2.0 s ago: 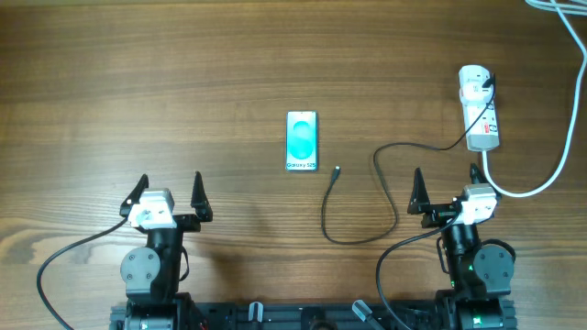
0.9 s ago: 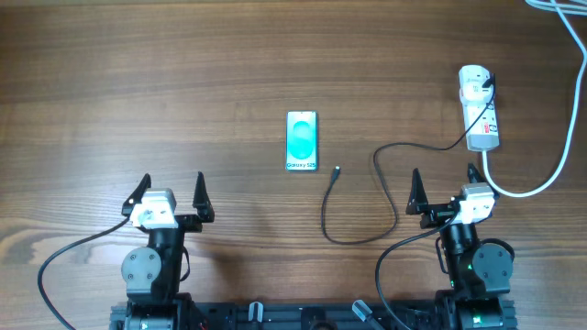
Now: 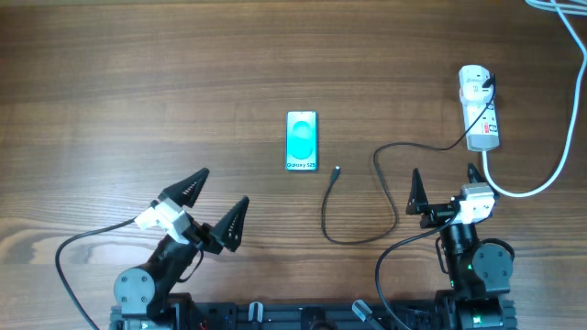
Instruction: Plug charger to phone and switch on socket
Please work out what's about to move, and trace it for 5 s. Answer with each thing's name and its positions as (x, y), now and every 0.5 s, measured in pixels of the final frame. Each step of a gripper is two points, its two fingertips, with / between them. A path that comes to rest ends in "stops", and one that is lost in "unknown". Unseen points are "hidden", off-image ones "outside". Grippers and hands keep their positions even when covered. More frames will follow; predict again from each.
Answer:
robot's left gripper: (207, 169)/(245, 198) (186, 146)/(227, 153) (190, 125)/(238, 114) (253, 123)/(302, 118) (281, 123)/(325, 120) (279, 138)/(319, 136) (284, 139)/(324, 140) stops
robot's right gripper: (416, 170)/(467, 165) (416, 170)/(467, 165) (416, 170)/(467, 166) (416, 170)/(467, 165) (416, 170)/(467, 165) (416, 170)/(467, 165) (416, 170)/(467, 165) (418, 170)/(471, 165) (386, 206)/(428, 165) (367, 174)/(392, 121) (387, 128)/(426, 129)

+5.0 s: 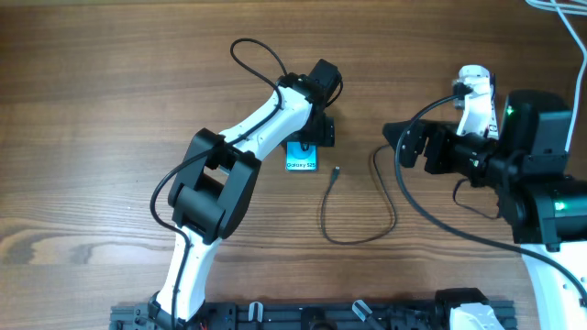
turquoise-screen smartphone: (302, 141) (302, 141) (302, 141) (302, 141) (302, 141) (300, 142) (299, 143) (299, 135) (300, 109) (302, 89) (297, 82)
robot's left gripper: (282, 140)/(322, 141) (282, 140)/(322, 141) (285, 135)/(325, 136) (283, 142)/(324, 143) (283, 143)/(321, 143) (285, 145)/(318, 145) (287, 145)/(316, 146) (287, 141)/(317, 141) (281, 114)/(304, 97) (303, 104)/(310, 74) (294, 94)/(299, 57)
robot's right gripper: (387, 128)/(426, 129) (396, 154)/(439, 170) (397, 160)/(434, 172) (394, 159)/(435, 172) (392, 155)/(435, 170) (392, 153)/(435, 168) (392, 152)/(435, 168) (392, 152)/(435, 167) (392, 153)/(435, 169) (391, 130)/(433, 144) (391, 126)/(433, 141)

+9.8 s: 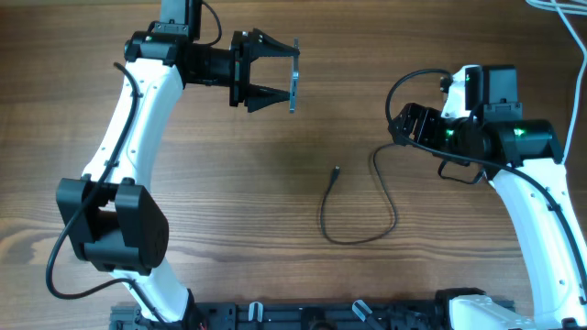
turquoise-screen smartphone: (294, 77) (294, 77) (294, 77) (294, 77) (290, 77) (289, 77) (289, 77) (289, 77) (289, 77) (287, 76) (317, 87)
robot's right gripper: (391, 126)/(433, 140) (391, 121)/(433, 135) (341, 137)/(377, 144) (298, 130)/(349, 123) (275, 104)/(318, 102) (285, 89)/(315, 89) (286, 85)/(308, 86) (289, 85)/(303, 86) (290, 82)/(299, 83) (295, 82)/(297, 83) (318, 91)/(320, 93)

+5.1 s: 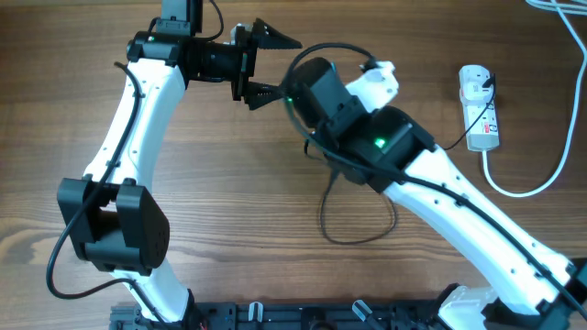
turquoise-screen smartphone: (325, 90) (319, 89) (314, 88) (299, 90) (284, 93) (270, 95) (249, 98) (229, 101) (221, 103) stops
robot's left gripper: (291, 90)/(299, 46) (306, 90)/(311, 60) (307, 84)/(310, 67) (309, 76)/(309, 73) (303, 76)/(303, 74) (263, 93)/(264, 93) (214, 97)/(215, 96) stops
robot's right gripper: (325, 90)/(326, 92) (323, 81)/(324, 84) (321, 81)/(321, 83) (319, 80)/(319, 82) (347, 35)/(369, 87) (368, 112)/(415, 134) (324, 166)/(370, 175) (317, 170)/(359, 181) (320, 180)/(346, 191) (325, 181)/(338, 187) (328, 182)/(335, 185)

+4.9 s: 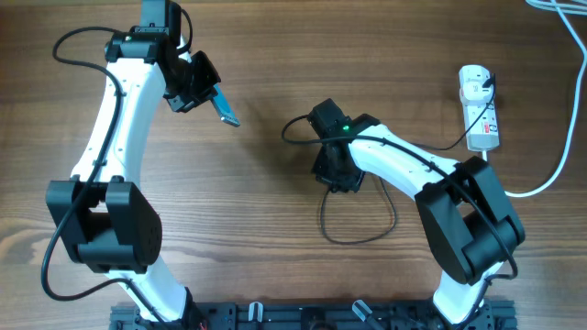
turquoise-screen smartphone: (221, 102) (221, 102) (230, 87) (276, 73) (312, 62) (315, 63) (318, 65) stops
black charger cable: (387, 182) (387, 182) (387, 182) (386, 171) (385, 162) (383, 160) (382, 158) stops
robot's left gripper: (214, 94)/(215, 94) (214, 94)/(215, 94) (223, 84)/(224, 83) (289, 48)/(290, 47) (309, 64)/(309, 63) (313, 66)/(314, 66) stops
robot's right gripper: (327, 181)/(336, 185) (330, 183)/(335, 185) (333, 182)/(334, 183) (310, 165)/(310, 165) (316, 141)/(316, 141) (309, 137)/(310, 137) (310, 134)/(310, 134) stops

